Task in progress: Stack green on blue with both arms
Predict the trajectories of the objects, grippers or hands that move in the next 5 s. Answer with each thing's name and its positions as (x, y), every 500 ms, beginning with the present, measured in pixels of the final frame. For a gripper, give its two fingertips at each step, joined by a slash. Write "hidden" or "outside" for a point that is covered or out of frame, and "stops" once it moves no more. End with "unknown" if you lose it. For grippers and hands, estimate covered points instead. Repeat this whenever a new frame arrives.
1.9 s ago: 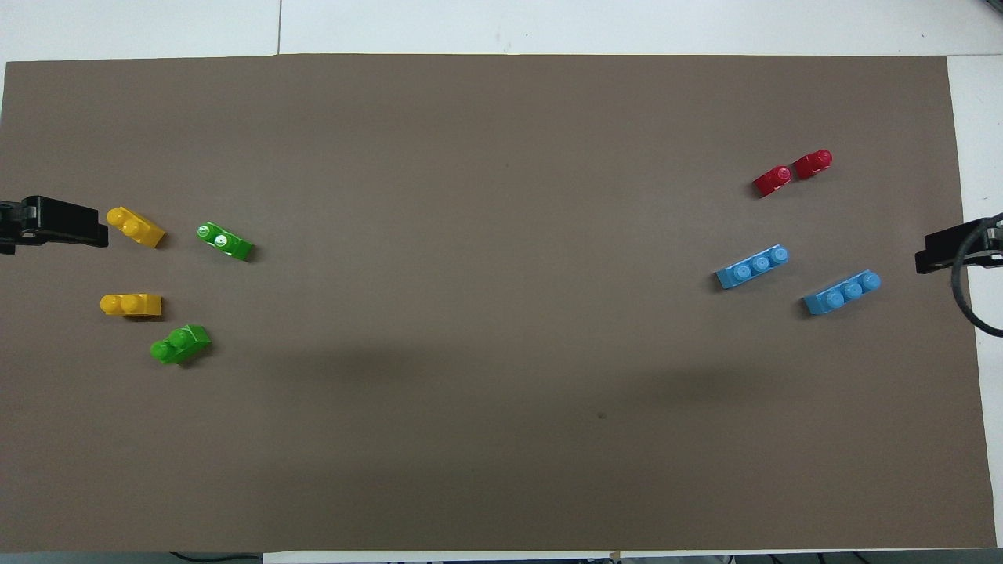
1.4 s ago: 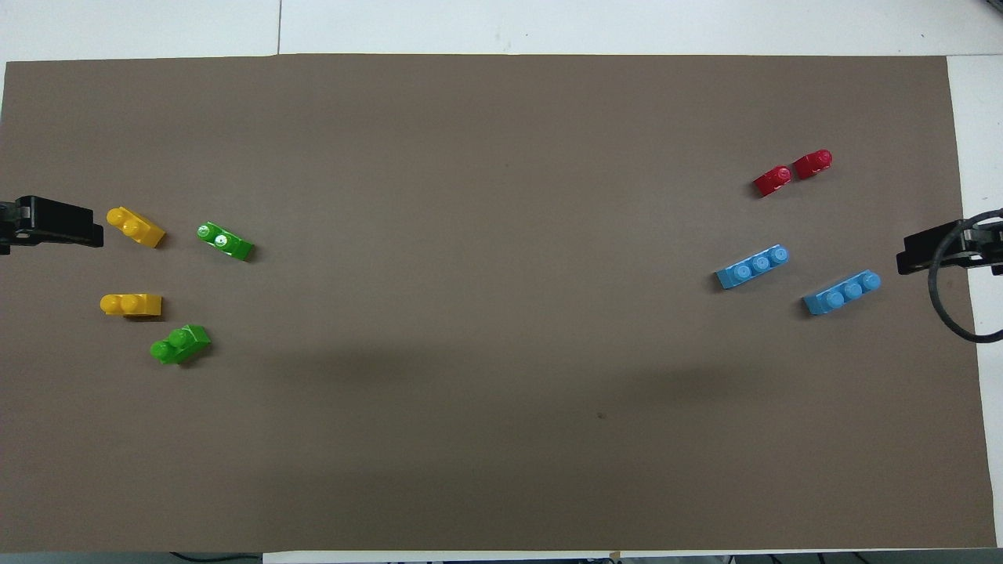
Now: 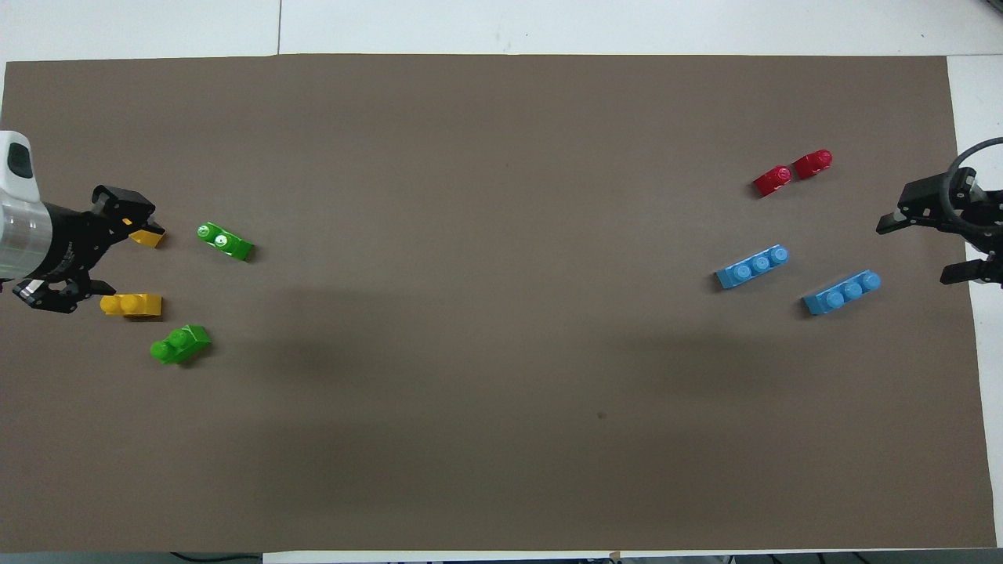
robot's left gripper: (157, 228)/(111, 284) (203, 228)/(161, 276) (212, 222)/(176, 272) (220, 216)/(191, 265) (229, 217)/(201, 265) (228, 218)/(203, 266) (230, 219)/(206, 267) (231, 218)/(207, 267) (228, 216)/(205, 265) (224, 228)/(213, 254) (222, 230)/(214, 247)
robot's right gripper: (937, 272)/(880, 224) (871, 266)/(841, 202) (858, 275)/(833, 215) (834, 269)/(811, 211) (801, 267)/(777, 212) (797, 279)/(773, 226) (810, 288)/(783, 236) (803, 294)/(778, 243) (792, 293)/(767, 244) (786, 295)/(762, 245) (774, 283)/(760, 253)

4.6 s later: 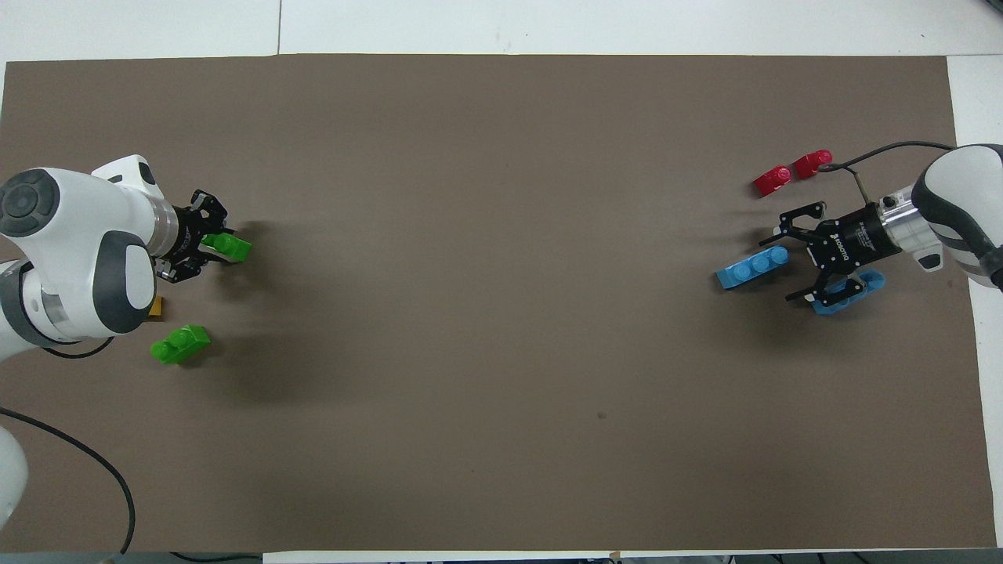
green toy brick: (226, 246) (223, 241) (228, 221) (245, 213) (284, 227) (365, 257) (418, 272) (459, 284) (476, 279) (480, 270) (481, 263)
long blue toy brick: (752, 266) (754, 274) (719, 263) (669, 255) (599, 247) (520, 250) (498, 261) stops
robot's left gripper: (223, 232)/(215, 249) (221, 226)/(213, 243) (208, 208)/(201, 228) (242, 200)/(241, 222) (292, 223)/(291, 246) (356, 250)/(356, 274) (408, 258)/(408, 283) (454, 279)/(455, 302) (462, 272)/(464, 294) (474, 249)/(476, 271) (470, 247)/(471, 268)
robot's right gripper: (784, 292)/(762, 246) (768, 278)/(759, 257) (747, 271)/(739, 253) (678, 260)/(670, 240) (588, 250)/(583, 230) (528, 261)/(526, 241) (506, 273)/(505, 253) (511, 270)/(513, 250) stops

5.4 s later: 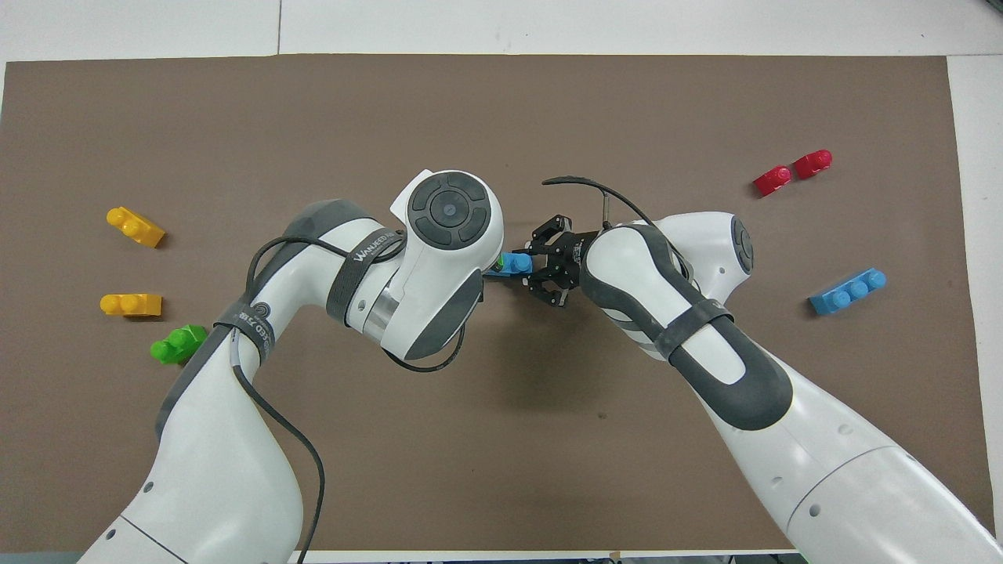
robot's left gripper: (472, 246)/(474, 267) (476, 242)/(477, 263) (478, 240)/(479, 261) (481, 247)/(482, 268) (481, 248)/(482, 269) (481, 246)/(480, 267) (480, 245)/(478, 266) (480, 245)/(478, 266) (481, 227)/(478, 283) (482, 227)/(479, 283) (421, 189)/(424, 250)
robot's right gripper: (515, 274)/(516, 254) (515, 274)/(516, 254) (515, 274)/(516, 254) (515, 274)/(516, 254) (514, 274)/(516, 254) (513, 273)/(515, 253) (513, 272)/(515, 252) (514, 272)/(515, 252) (514, 272)/(515, 252) (519, 295)/(523, 243) (537, 290)/(542, 237)

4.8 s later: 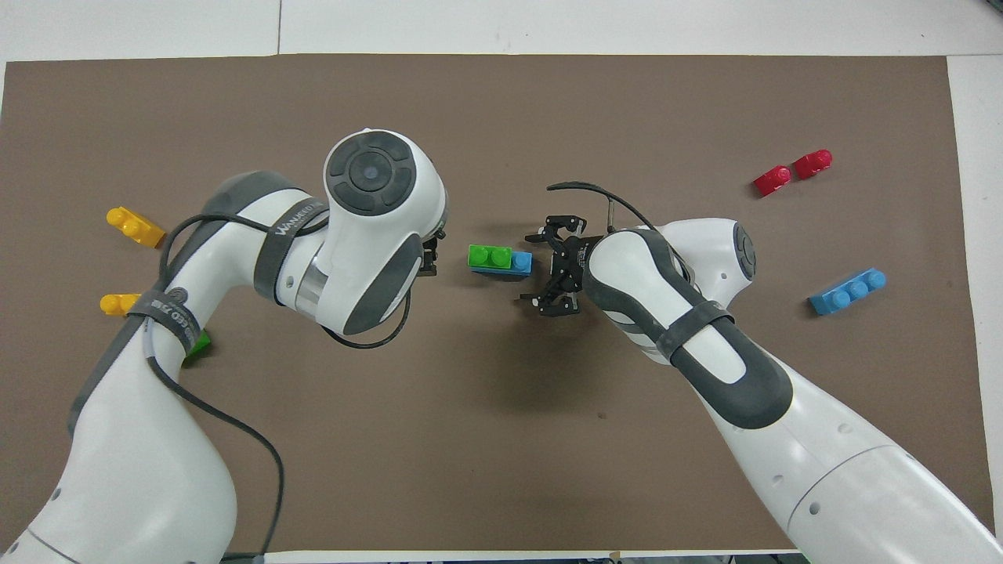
robot's left gripper: (424, 190)/(427, 250) (429, 196)/(431, 258) (417, 192)/(407, 254) (336, 176)/(301, 234) (281, 176)/(230, 224) (174, 194)/(101, 228) (135, 222)/(49, 242) (109, 262)/(21, 273) (127, 233)/(40, 244) (121, 237)/(34, 241) (134, 265)/(50, 270)
robot's right gripper: (525, 293)/(529, 240) (588, 283)/(589, 231) (633, 277)/(628, 223) (681, 264)/(665, 205) (770, 255)/(736, 200) (868, 245)/(811, 205) (968, 260)/(889, 241) (986, 288)/(899, 280) (979, 290)/(893, 282) (981, 291)/(894, 280) (994, 294)/(905, 279)

